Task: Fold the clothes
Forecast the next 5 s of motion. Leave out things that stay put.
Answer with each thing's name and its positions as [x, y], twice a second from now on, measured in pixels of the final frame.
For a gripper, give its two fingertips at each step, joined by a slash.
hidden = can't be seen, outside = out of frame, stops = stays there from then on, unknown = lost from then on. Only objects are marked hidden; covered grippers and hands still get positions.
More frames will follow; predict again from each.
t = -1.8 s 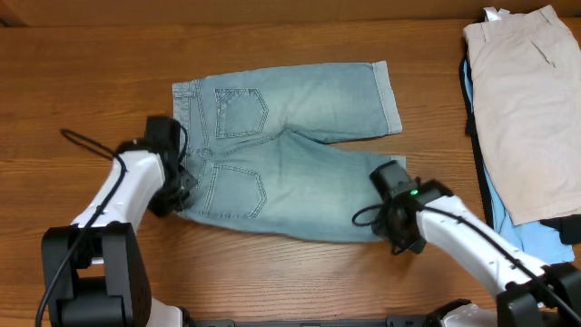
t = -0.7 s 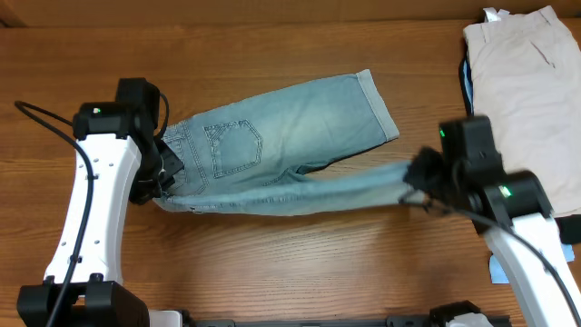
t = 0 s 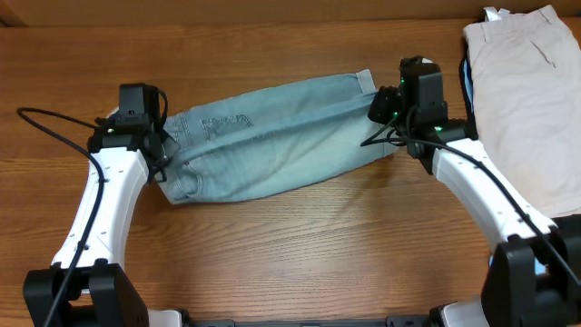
light blue denim shorts: [277, 140] [273, 128] [272, 122] [270, 116] [271, 117] [274, 141] [267, 152] [261, 153] [255, 145] [250, 142] [250, 142]
robot's left gripper: [150, 158]/[151, 157] [148, 125]/[150, 122] [139, 86]/[142, 84] [142, 106]/[143, 105] [132, 144]/[133, 143] [140, 177]/[141, 177] [157, 175]/[158, 174] [152, 189]/[153, 188] [119, 155]/[139, 134] [98, 144]/[138, 112] [116, 155]/[157, 125]
robot's right gripper: [381, 97]/[381, 97] [374, 82]/[374, 82] [374, 71]/[374, 71] [375, 85]/[375, 85] [399, 100]/[399, 100] [400, 103]/[400, 103] [368, 96]/[368, 96] [357, 89]/[357, 89] [348, 65]/[356, 65] [347, 83]/[384, 88] [349, 108]/[381, 109]

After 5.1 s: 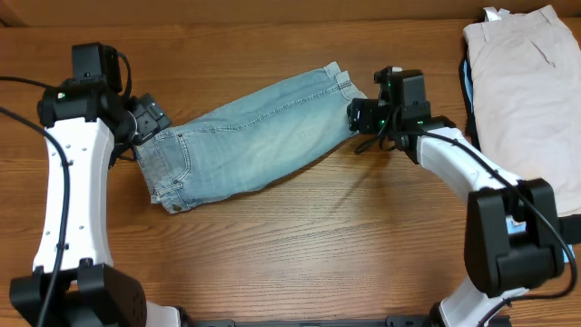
light blue denim shorts: [250, 142] [250, 142] [252, 141] [268, 145] [297, 161] stops
robot's left gripper: [118, 155]/[158, 125] [126, 161]/[166, 133] [127, 160]/[166, 132] [128, 160]/[167, 132] [149, 149]/[193, 133] [164, 132]/[209, 125] [211, 143]/[211, 143] [203, 144]/[205, 144] [168, 159]/[202, 153] [162, 149]/[198, 145] [184, 156]/[212, 151]
robot's right gripper: [349, 111]/[379, 112] [349, 125]/[371, 126] [359, 123]/[359, 123] [390, 155]/[390, 155] [402, 171]/[431, 186] [396, 134]/[435, 148] [400, 153]/[418, 159] [391, 152]/[396, 154] stops

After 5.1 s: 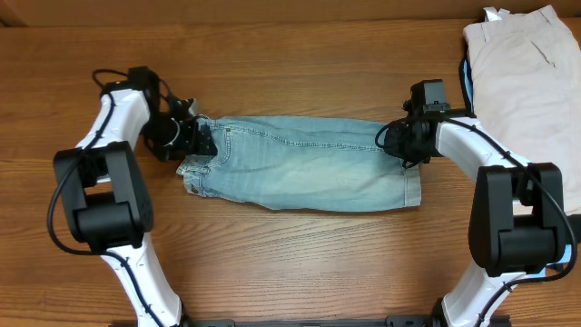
light blue denim shorts: [300, 163] [310, 170] [298, 166] [285, 159] [272, 151] [279, 150] [301, 149] [314, 150] stops
robot's left gripper: [190, 156]/[217, 152] [223, 161]/[224, 161] [202, 150]/[203, 149] [187, 127]/[188, 126] [177, 115]/[178, 115] [211, 112]/[212, 112] [269, 108]/[271, 108] [313, 109]/[315, 109] [296, 110]/[342, 112] [250, 85]/[300, 88] [179, 75]/[229, 69]
robot's right gripper: [388, 149]/[393, 151] [389, 150]/[393, 152] [374, 150]/[378, 152] [372, 147]/[375, 148] [374, 153]/[375, 154] [372, 161]/[373, 162] [372, 161]/[373, 162] [371, 161]/[372, 162] [354, 153]/[377, 164] [372, 152]/[399, 169] [356, 127]/[381, 132]

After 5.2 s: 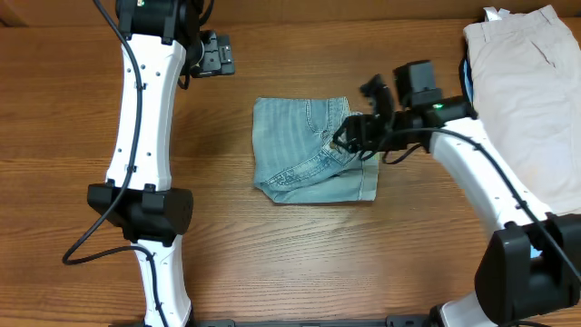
light blue denim shorts: [314, 151] [314, 151] [329, 171] [333, 176] [334, 178] [334, 178] [321, 173] [291, 155] [273, 139] [270, 138] [255, 131]
robot's left gripper: [171, 75]/[221, 67] [171, 76]/[221, 68] [171, 76]/[221, 68] [171, 76]/[221, 68] [193, 80]/[242, 76] [296, 150]/[331, 174] [294, 183]/[321, 212] [232, 145]/[261, 174] [290, 114]/[322, 138] [306, 149]/[333, 171] [285, 152]/[303, 168]
robot's right gripper: [336, 139]/[361, 138] [341, 155]/[342, 155] [355, 185]/[356, 185] [345, 223]/[373, 228] [364, 159]/[400, 173] [412, 139]/[445, 162] stops

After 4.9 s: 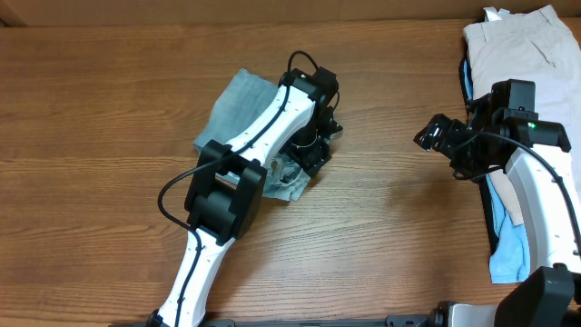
light blue denim shorts: [263, 137] [204, 106] [134, 88] [109, 93] [110, 97] [111, 99] [111, 91] [111, 75] [108, 69] stops
robot's left gripper: [291, 156]/[311, 173] [241, 104]/[262, 115] [155, 78]/[178, 85] [143, 93]/[180, 101] [117, 89]/[162, 81] [74, 128]/[115, 108] [103, 138]/[141, 125] [95, 110]/[133, 100] [94, 110]/[131, 97] [97, 86]/[137, 76] [174, 72]/[211, 73]

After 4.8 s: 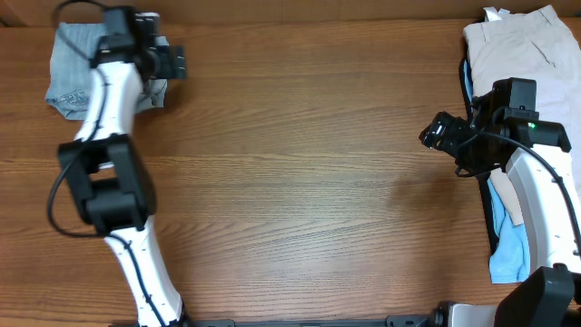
light blue denim shorts: [108, 70] [107, 70] [98, 69] [94, 70] [90, 70] stops
robot's left gripper: [147, 64]/[186, 62] [172, 78]/[209, 79] [157, 80]/[194, 79] [147, 84]/[184, 82] [147, 30]/[193, 32] [134, 2]/[187, 6] stops
robot's right gripper: [420, 137]/[456, 159] [420, 137]/[456, 159] [420, 137]/[456, 159] [425, 139]/[463, 161] [498, 63]/[551, 88] [576, 37]/outside [569, 29]/outside [579, 21]/outside [468, 96]/[525, 98] [418, 175]/[465, 165] [408, 187]/[451, 184]

